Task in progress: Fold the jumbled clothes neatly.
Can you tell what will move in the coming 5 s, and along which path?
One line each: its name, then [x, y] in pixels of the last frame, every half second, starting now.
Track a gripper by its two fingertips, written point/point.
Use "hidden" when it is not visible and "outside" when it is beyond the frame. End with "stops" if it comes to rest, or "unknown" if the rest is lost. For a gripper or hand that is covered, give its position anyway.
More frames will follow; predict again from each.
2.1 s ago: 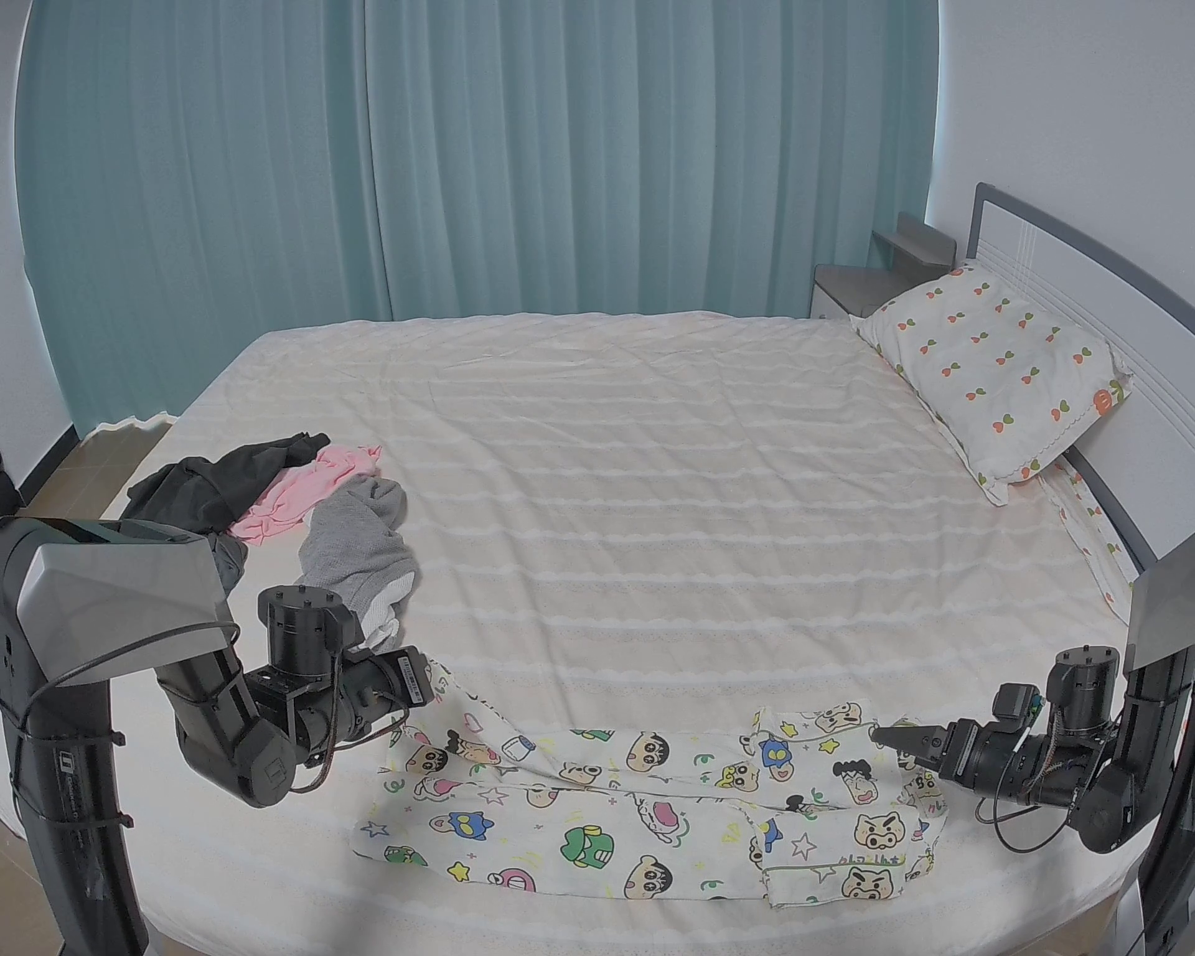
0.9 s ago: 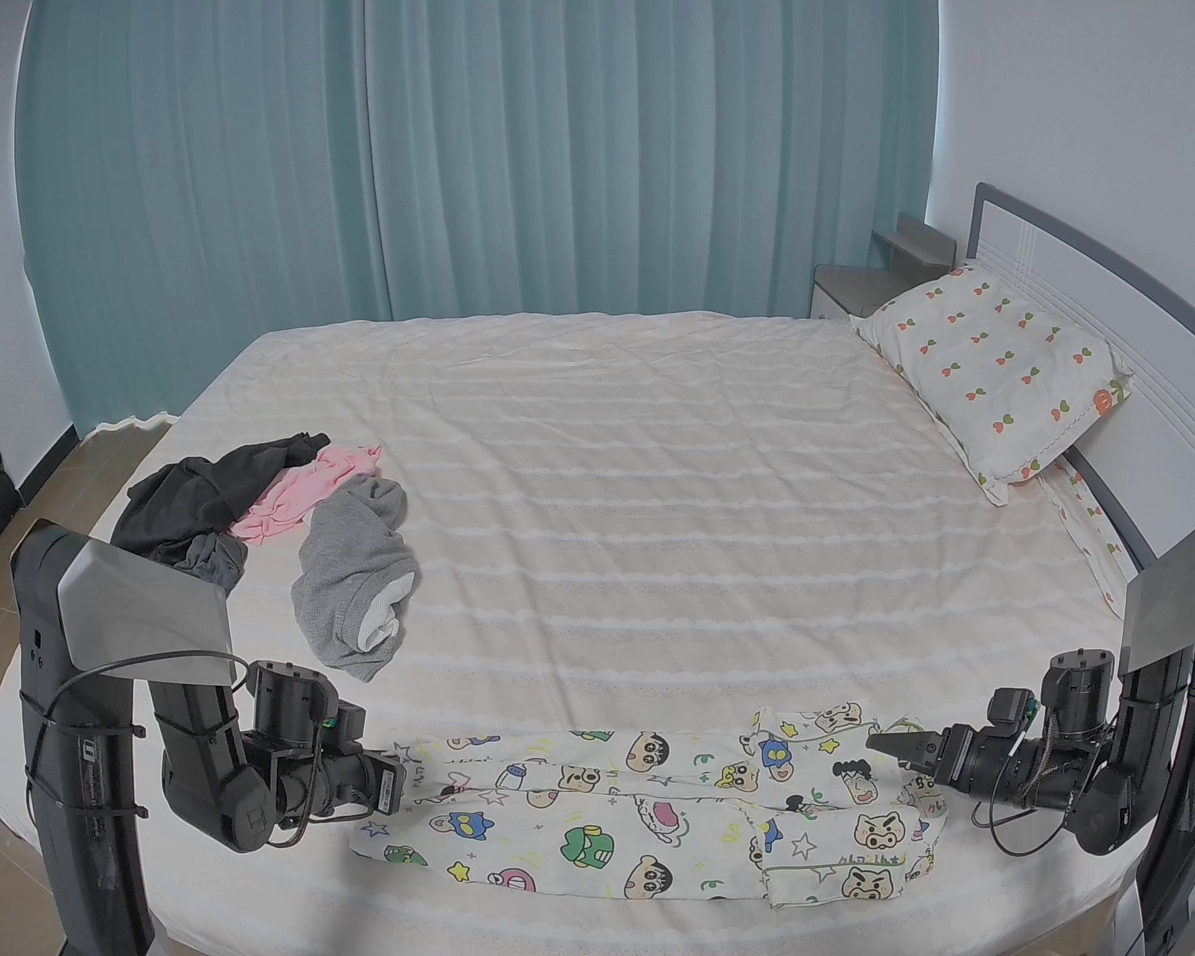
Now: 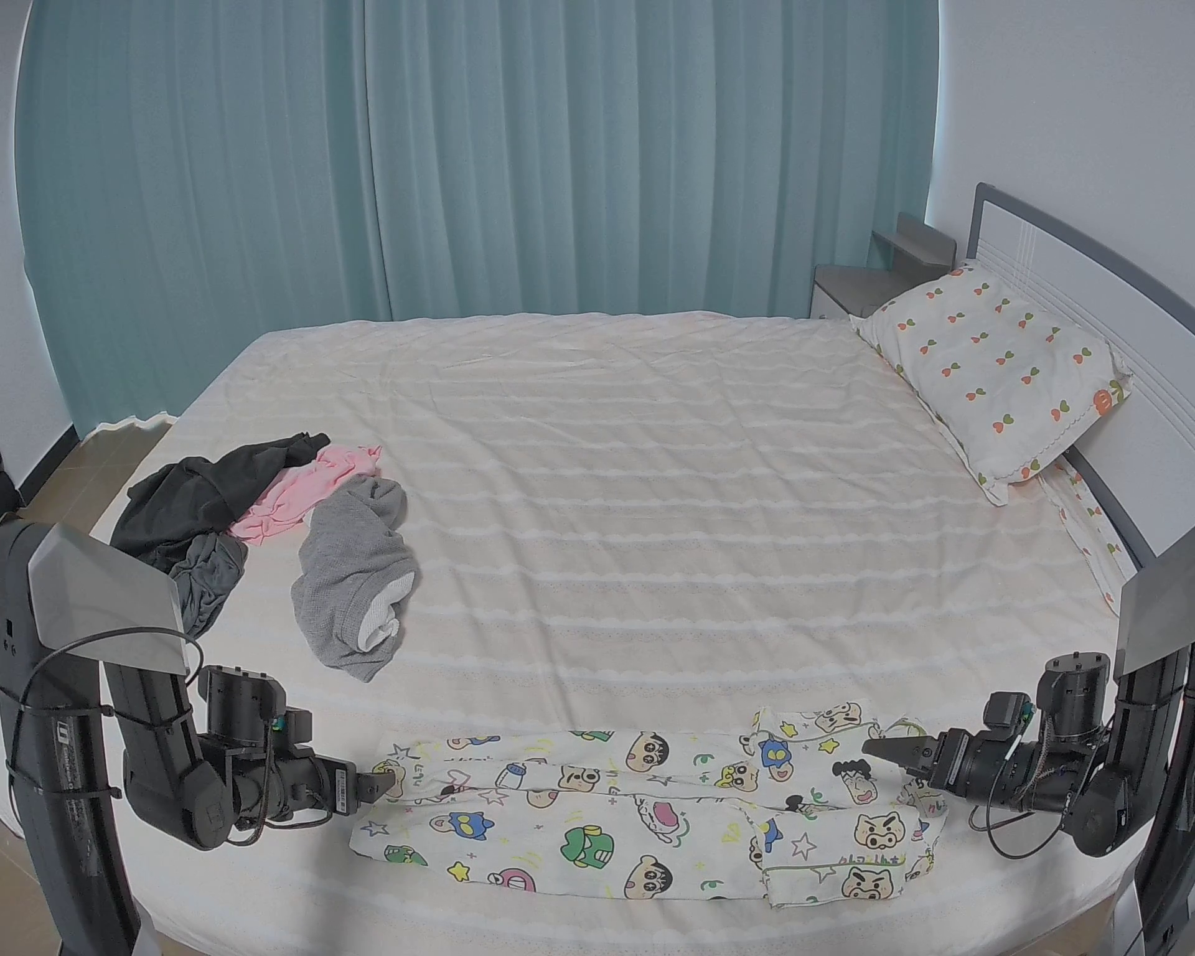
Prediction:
white cartoon-print shirt: [657, 812] [657, 812] [657, 812] [643, 810] [628, 807] [599, 802] [515, 790] [452, 774] [482, 772] [535, 771] [572, 773]
robot's left gripper: [314, 761]/[389, 775] [355, 777]/[434, 779] [380, 788]/[454, 792] [413, 792]/[418, 792] [385, 771]/[391, 771] [338, 745]/[343, 745] [239, 706]/[243, 705] [172, 664]/[175, 661] [300, 626]/[305, 625] [559, 663]/[566, 663] [569, 685]/[673, 673]

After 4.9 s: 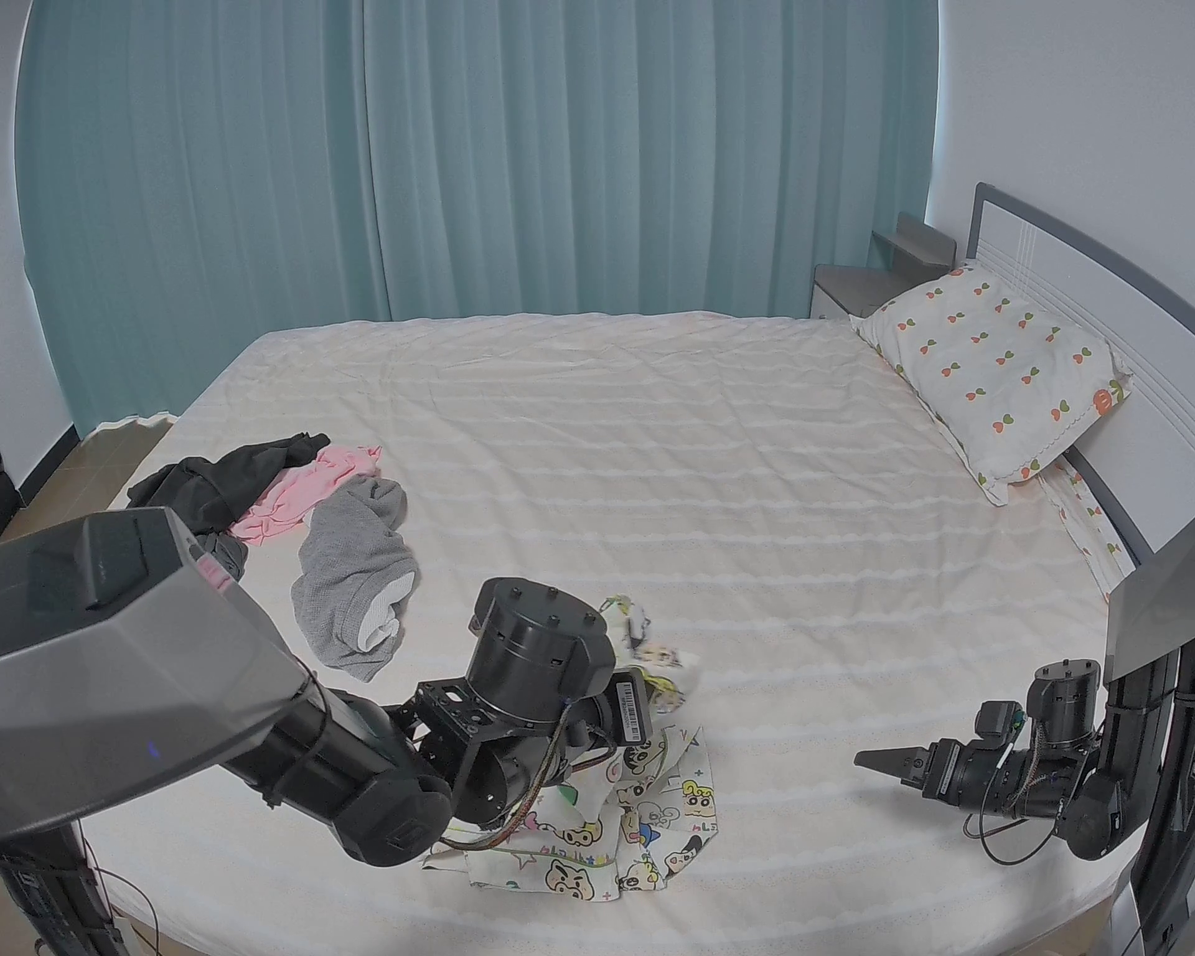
white cartoon-print shirt: [570, 769] [581, 788] [581, 777] [585, 765] [597, 758] [658, 758] [677, 766] stops
robot's left gripper: [574, 683]/[656, 675] [517, 685]/[623, 667] [471, 723]/[553, 674] [448, 748]/[518, 699] [432, 742]/[496, 691] [420, 731]/[479, 677] stops
robot's right gripper: [859, 757]/[904, 778] [858, 760]/[903, 781] [845, 759]/[896, 777] [773, 711]/[836, 719] [747, 717]/[817, 723] [705, 702]/[792, 687] [680, 740]/[762, 687] [672, 753]/[742, 697] [726, 711]/[731, 708] [773, 738]/[777, 736] [758, 790]/[846, 770]

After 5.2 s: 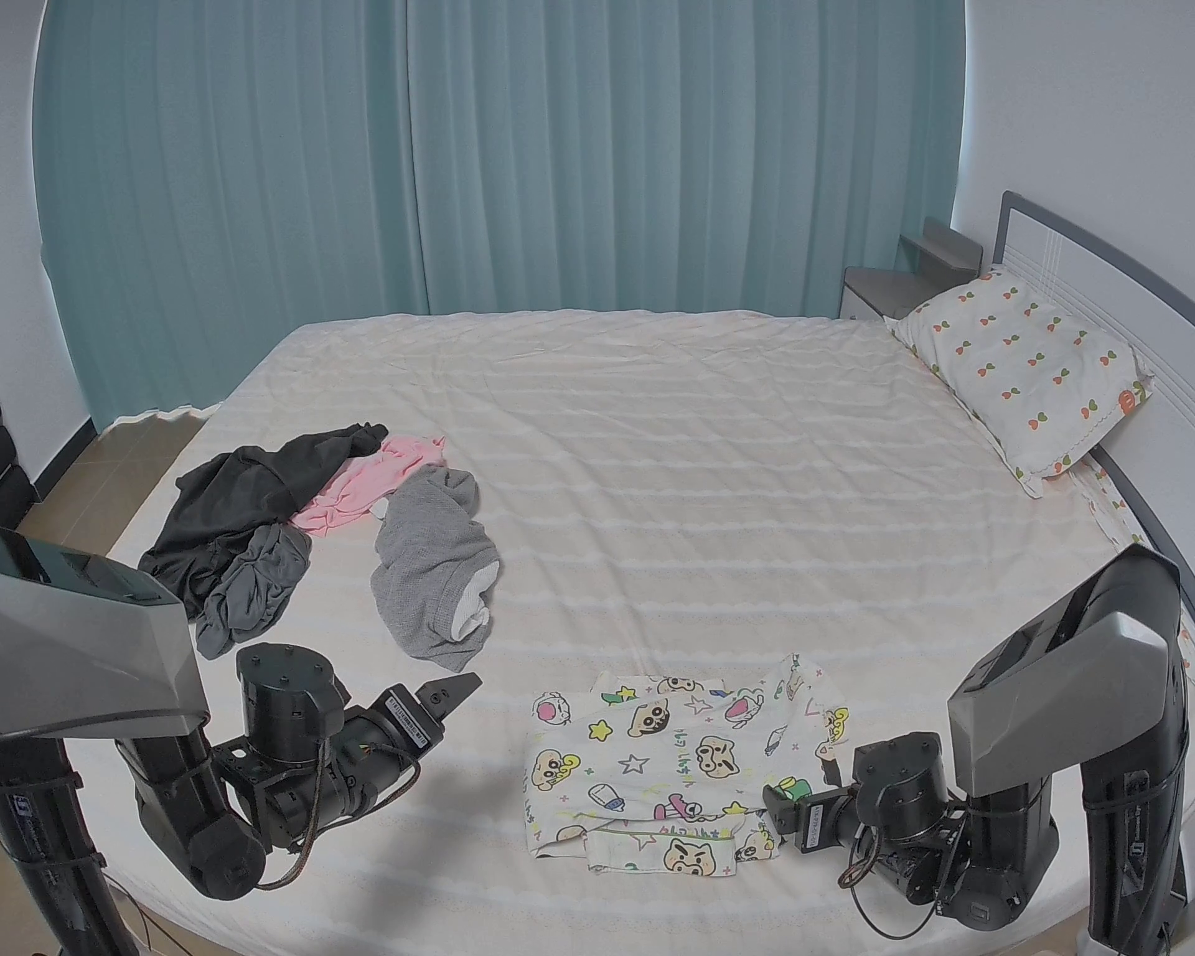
robot's left gripper: [415, 735]/[473, 681] [416, 735]/[473, 681] [422, 739]/[478, 684] [422, 739]/[477, 683] [422, 739]/[477, 684] [422, 739]/[478, 684] [426, 742]/[481, 686] [442, 756]/[494, 699] [464, 785]/[516, 729] [466, 795]/[519, 739] [466, 795]/[519, 740]
robot's right gripper: [776, 786]/[864, 767] [767, 777]/[843, 769] [781, 750]/[841, 746] [790, 767]/[808, 763] [816, 790]/[818, 789] [832, 813]/[834, 812] [834, 836]/[838, 834] [824, 800]/[873, 785] [807, 711]/[861, 715] [788, 714]/[842, 718] [800, 708]/[802, 708]

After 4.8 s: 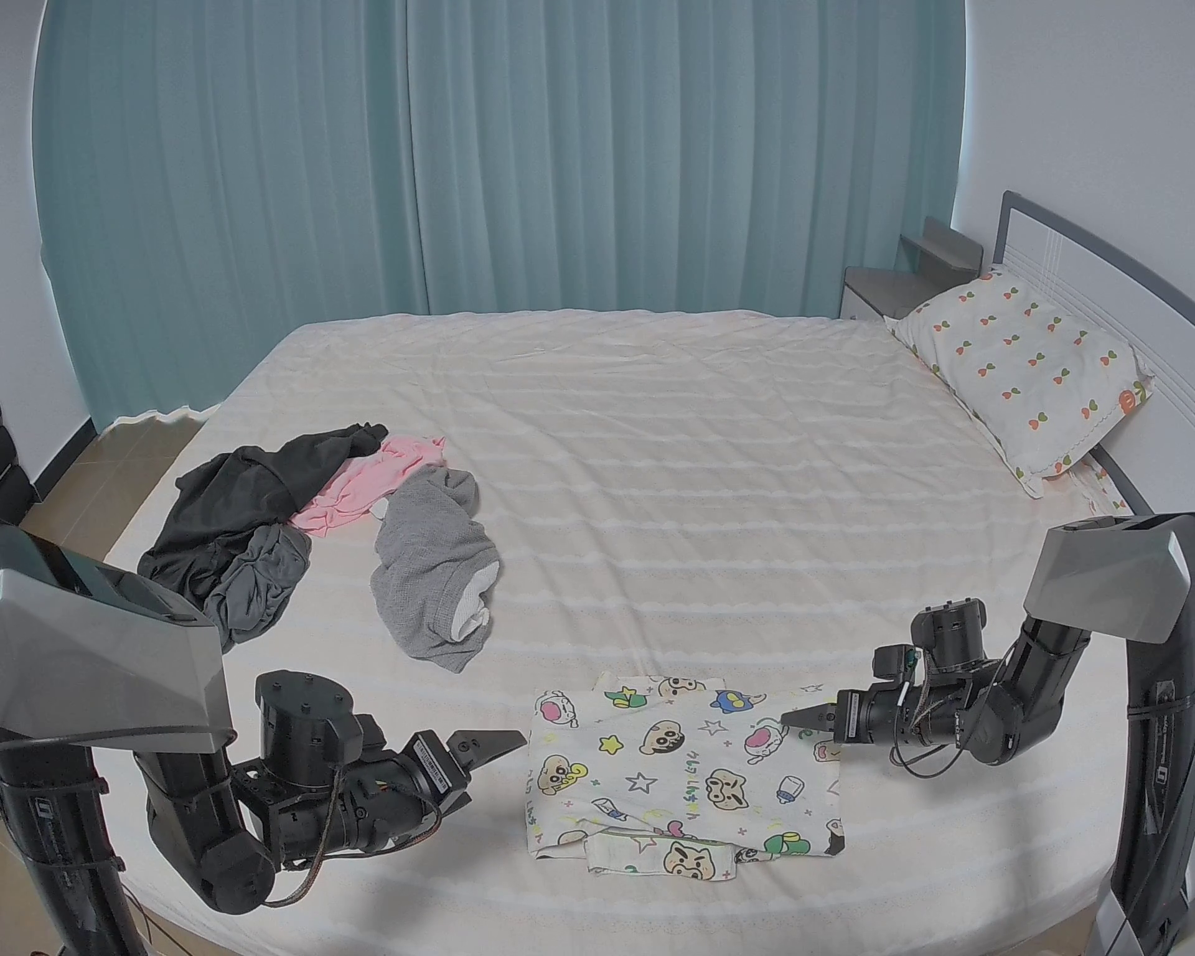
robot's left gripper: [466, 795]/[519, 739] [467, 795]/[520, 740] [468, 796]/[521, 741] [485, 775]/[547, 732] [492, 753]/[570, 733] [536, 750]/[617, 734] [580, 743]/[589, 742] [577, 742]/[584, 740] [569, 739]/[576, 737] [561, 741]/[568, 739] [551, 750]/[558, 748]
robot's right gripper: [787, 717]/[816, 719] [811, 684]/[813, 684] [815, 690]/[821, 691] [815, 737]/[870, 741] [796, 780]/[853, 775] [763, 783]/[823, 774] [761, 775]/[774, 774] [765, 774]/[768, 774] stops

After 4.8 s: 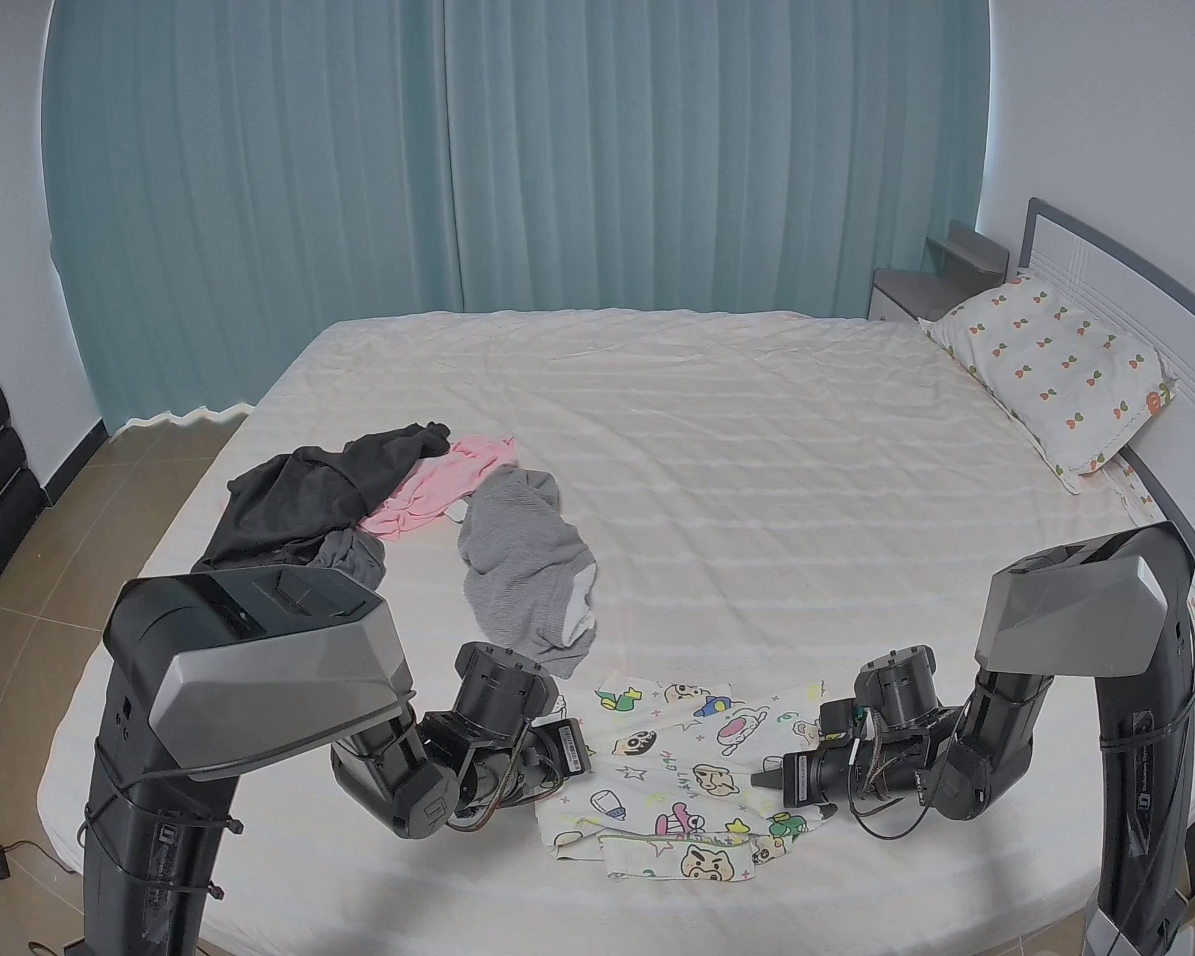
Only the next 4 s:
robot's left gripper: [553, 746]/[560, 745] [549, 753]/[558, 751] [481, 783]/[565, 771] [441, 816]/[528, 830] [433, 822]/[510, 805] [437, 800]/[497, 767] [433, 823]/[492, 786] [393, 772]/[453, 732] [231, 652]/[312, 624]
robot's right gripper: [759, 776]/[762, 775] [759, 778]/[762, 778] [753, 786]/[820, 776] [793, 789]/[864, 775] [800, 735]/[873, 720] [697, 713]/[772, 718] [727, 736]/[801, 747] [771, 675]/[848, 691] [983, 640]/[1054, 638]

